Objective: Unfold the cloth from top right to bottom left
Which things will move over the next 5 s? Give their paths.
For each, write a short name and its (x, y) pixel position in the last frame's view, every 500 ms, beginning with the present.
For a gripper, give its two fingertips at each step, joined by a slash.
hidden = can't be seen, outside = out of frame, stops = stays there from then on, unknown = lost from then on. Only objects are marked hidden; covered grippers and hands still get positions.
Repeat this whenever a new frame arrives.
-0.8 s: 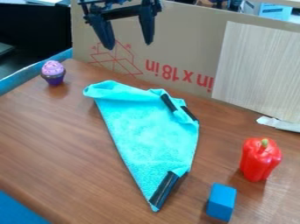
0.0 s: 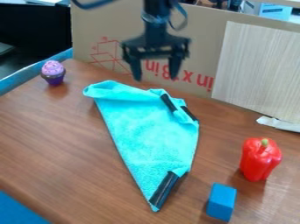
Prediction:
turquoise cloth: (150, 132) (150, 132) (150, 132) (149, 132) (148, 132) (147, 131) (139, 135) (129, 140) (119, 144) (110, 147) (102, 149)
black robot gripper: (138, 80)/(173, 79) (145, 89)/(176, 87) (151, 98)/(179, 96) (152, 99)/(175, 97) (151, 95)/(166, 93) (150, 91)/(157, 89) (120, 95)/(126, 93) (82, 101)/(90, 99) (45, 107)/(54, 105) (21, 109)/(35, 107) (6, 109)/(27, 107)

